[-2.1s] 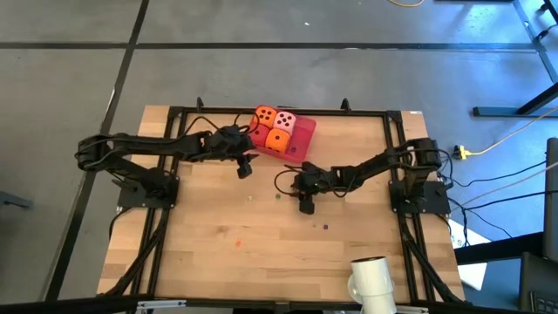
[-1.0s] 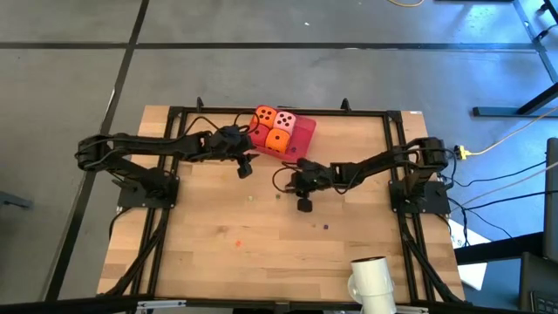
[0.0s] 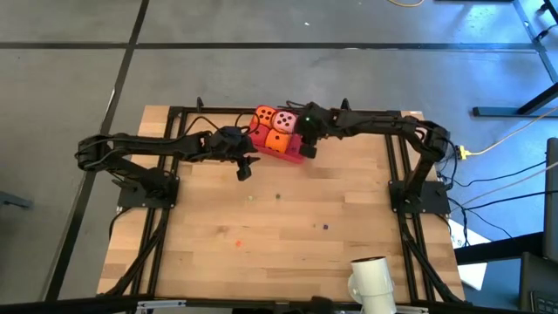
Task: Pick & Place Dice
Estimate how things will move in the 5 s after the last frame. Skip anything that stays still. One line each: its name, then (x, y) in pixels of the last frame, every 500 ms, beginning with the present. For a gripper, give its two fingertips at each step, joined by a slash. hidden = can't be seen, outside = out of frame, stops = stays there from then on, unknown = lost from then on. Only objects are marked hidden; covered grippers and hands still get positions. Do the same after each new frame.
robot's right gripper: (300, 138)/(302, 132) (300, 138)/(303, 131) (299, 142)/(304, 132) (306, 130)/(312, 121) (312, 125)/(317, 116) (308, 120)/(316, 113) (310, 123)/(318, 117) (308, 124)/(318, 119) (312, 138)/(322, 134) stops

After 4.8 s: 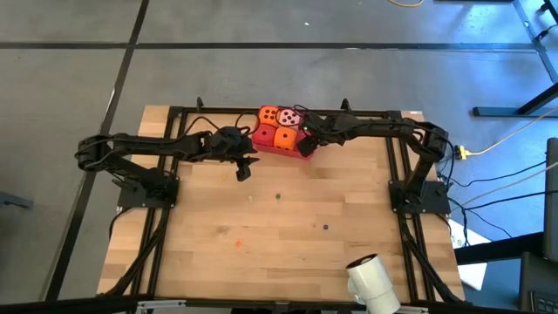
robot's left gripper: (257, 150)/(259, 156) (238, 159)/(239, 165) (226, 169)/(228, 175) (221, 171)/(224, 176) (223, 171)/(226, 176) (225, 170)/(227, 172) (256, 158)/(257, 160) (292, 144)/(293, 146) (305, 140)/(305, 143) (303, 137)/(304, 140) (301, 135)/(301, 138)
robot's right gripper: (310, 141)/(319, 135) (315, 163)/(320, 152) (314, 185)/(317, 175) (313, 185)/(316, 175) (313, 185)/(316, 175) (313, 185)/(316, 174) (309, 183)/(311, 173) (302, 148)/(309, 139) (307, 143)/(314, 135) stops

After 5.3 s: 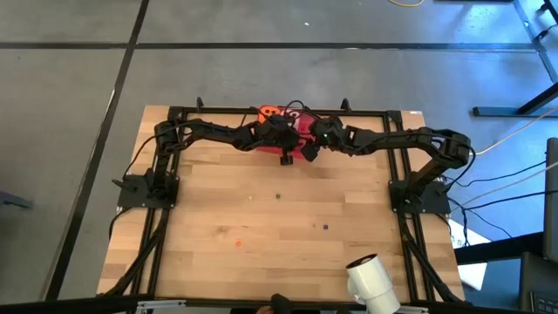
robot's left gripper: (302, 137)/(302, 141) (303, 136)/(303, 143) (283, 140)/(283, 146) (263, 159)/(263, 165) (259, 168)/(259, 174) stops
robot's right gripper: (305, 138)/(312, 130) (303, 141)/(310, 132) (299, 150)/(304, 140) (285, 187)/(284, 175) (279, 200)/(279, 188) (279, 199)/(278, 192) (279, 191)/(279, 187) (304, 145)/(305, 142) (307, 137)/(309, 134) (304, 141)/(306, 138) (303, 142)/(307, 136)

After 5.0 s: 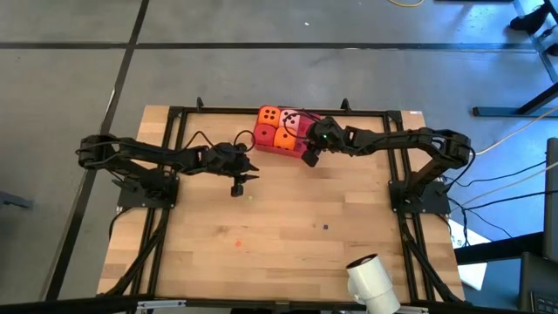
robot's right gripper: (303, 142)/(307, 136) (306, 147)/(309, 140) (301, 155)/(304, 148) (304, 208)/(303, 200) (322, 232)/(321, 224) (326, 232)/(326, 224) (325, 228)/(325, 224) (294, 177)/(294, 174) (300, 144)/(301, 141) (301, 146)/(302, 142) (298, 147)/(301, 138)

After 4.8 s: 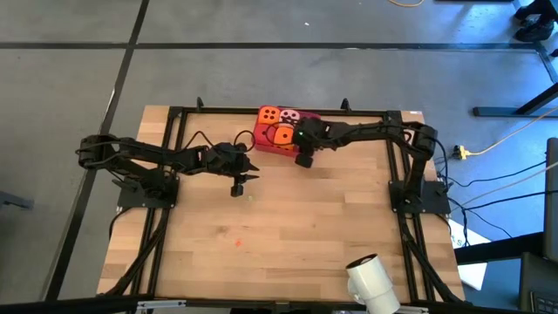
robot's left gripper: (259, 168)/(259, 174) (259, 168)/(259, 174) (259, 168)/(259, 174) (256, 173)/(256, 179) (254, 194)/(253, 200) (251, 192)/(251, 198) (253, 194)/(253, 199) (253, 194)/(253, 197) (279, 161)/(279, 164) (302, 147)/(302, 150) (305, 144)/(305, 148)
robot's right gripper: (300, 147)/(303, 141) (294, 146)/(297, 137) (297, 138)/(299, 129) (299, 145)/(302, 135) (307, 163)/(309, 153) (306, 162)/(308, 152) (306, 162)/(308, 152) (305, 162)/(308, 152) (304, 161)/(306, 151) (303, 146)/(307, 137) (304, 145)/(308, 136)

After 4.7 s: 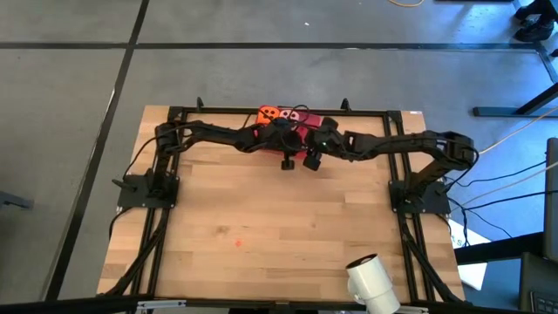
robot's left gripper: (305, 145)/(305, 148) (304, 142)/(304, 148) (282, 151)/(281, 156) (261, 201)/(259, 204) (248, 234)/(246, 238) (243, 247)/(240, 252) (241, 240)/(238, 248) (240, 242)/(237, 250) (239, 244)/(238, 247) (260, 217)/(259, 221) (283, 161)/(283, 165)
robot's right gripper: (304, 144)/(309, 135) (304, 145)/(308, 137) (303, 146)/(307, 138) (301, 151)/(305, 142) (301, 151)/(305, 142) (297, 160)/(300, 151) (297, 160)/(300, 151) (297, 160)/(300, 151) (297, 160)/(300, 151) (294, 157)/(297, 148) (300, 140)/(305, 131)

